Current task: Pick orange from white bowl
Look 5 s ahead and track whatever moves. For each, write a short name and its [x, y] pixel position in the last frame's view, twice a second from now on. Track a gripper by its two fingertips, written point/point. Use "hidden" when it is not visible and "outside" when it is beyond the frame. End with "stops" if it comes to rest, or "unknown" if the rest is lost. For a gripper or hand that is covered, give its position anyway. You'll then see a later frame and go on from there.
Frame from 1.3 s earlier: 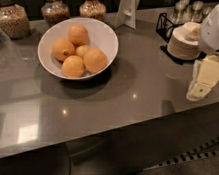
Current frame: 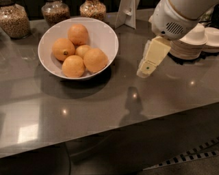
robot gripper: [142, 76]/[141, 64] [115, 68]/[115, 57] [102, 65]/[102, 54] [96, 65]/[97, 54] [92, 67]/[94, 53] [88, 68]/[92, 53] [87, 71]/[93, 52] [88, 74]/[95, 52] [89, 74]/[96, 52] [88, 73]/[94, 56] [86, 70]/[91, 54]

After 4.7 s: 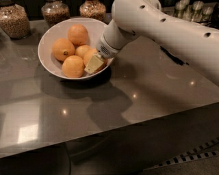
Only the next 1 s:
orange: [95, 60] [93, 57] [90, 53]
robot gripper: [88, 73]/[93, 57] [86, 69]/[91, 53] [83, 66]/[88, 50]

